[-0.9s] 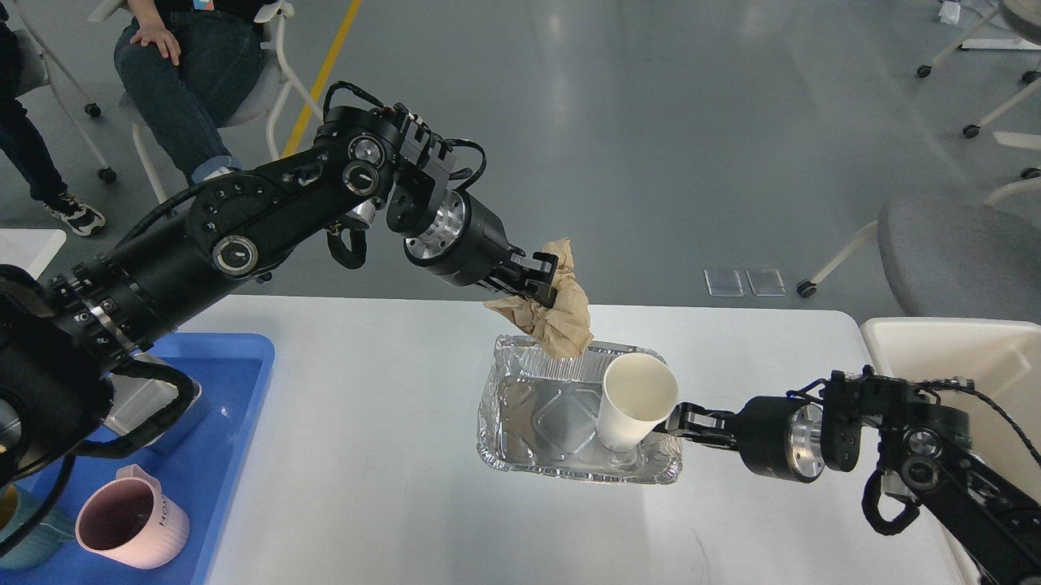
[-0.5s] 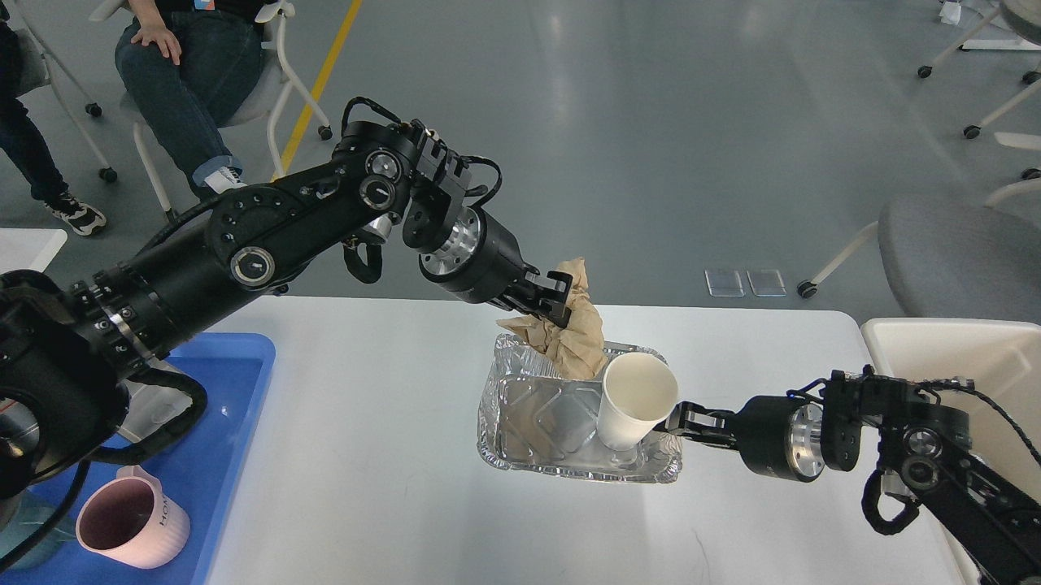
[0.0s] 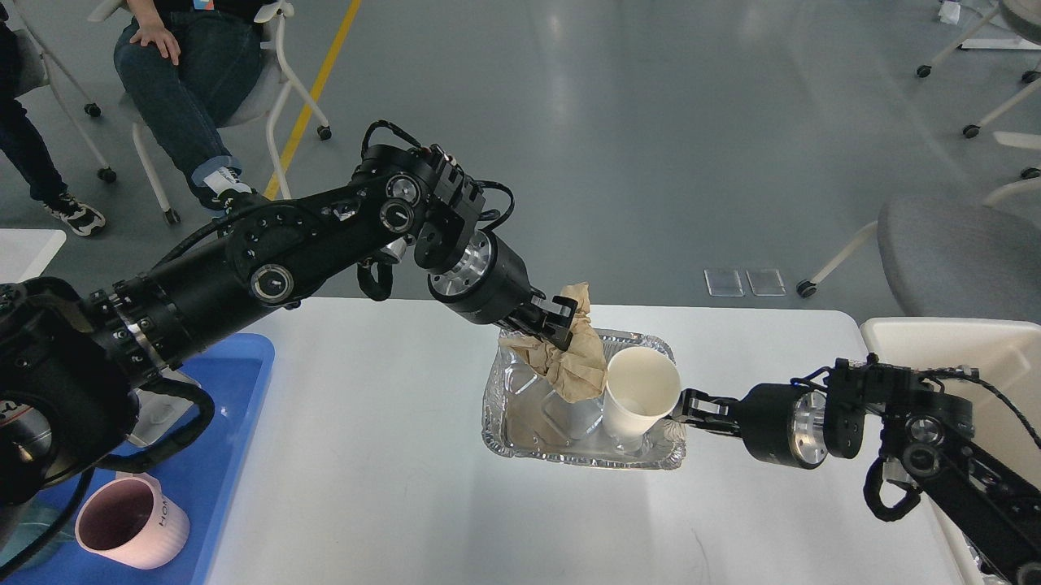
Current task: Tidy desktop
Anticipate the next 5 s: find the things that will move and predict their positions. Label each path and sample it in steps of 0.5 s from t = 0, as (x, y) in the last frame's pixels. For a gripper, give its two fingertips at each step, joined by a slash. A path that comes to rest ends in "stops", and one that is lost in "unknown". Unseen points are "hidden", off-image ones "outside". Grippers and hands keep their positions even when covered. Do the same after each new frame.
crumpled brown paper: (563, 351) (561, 362) (545, 407) (550, 424) (562, 440) (636, 398) (710, 356) (802, 327) (936, 331) (1009, 390) (1025, 390)
aluminium foil tray: (582, 400) (582, 400) (581, 406) (587, 420) (604, 436) (678, 406) (752, 377) (846, 361) (967, 373) (1035, 432) (1039, 431)
white paper cup: (639, 392) (639, 395) (598, 432) (588, 455) (604, 469) (675, 432) (747, 395) (834, 371) (957, 384) (1021, 439) (1038, 440)
robot's left gripper: (566, 331)/(563, 331) (588, 335)/(535, 327) (586, 309)/(523, 306) (580, 271)/(538, 318) (457, 38)/(484, 123) (329, 159)/(389, 194) (311, 208)/(370, 236) (303, 225)/(361, 256) (278, 223)/(337, 255) (248, 224)/(308, 257) (220, 230)/(281, 263)
robot's right gripper: (652, 400)/(652, 400) (653, 398)/(653, 398) (654, 399)/(654, 399) (657, 405)/(657, 405) (669, 423)/(669, 423) (694, 430)/(694, 430) (789, 408)/(789, 408) (911, 413)/(911, 413) (1002, 449)/(1002, 449) outside outside

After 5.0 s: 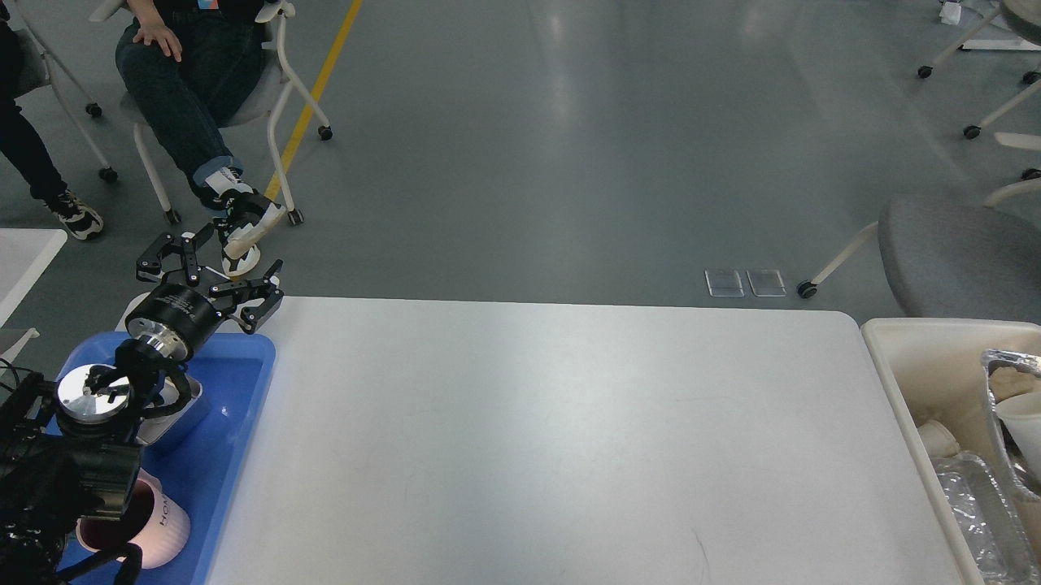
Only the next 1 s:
aluminium foil tray: (1039, 431) (986, 517) (986, 517)
white paper cup: (1038, 440) (989, 517) (989, 517)
robot's left gripper: (220, 230)/(281, 263) (218, 220)/(279, 255) (224, 196)/(285, 233)
robot's right gripper: outside outside (972, 258)/(906, 306)

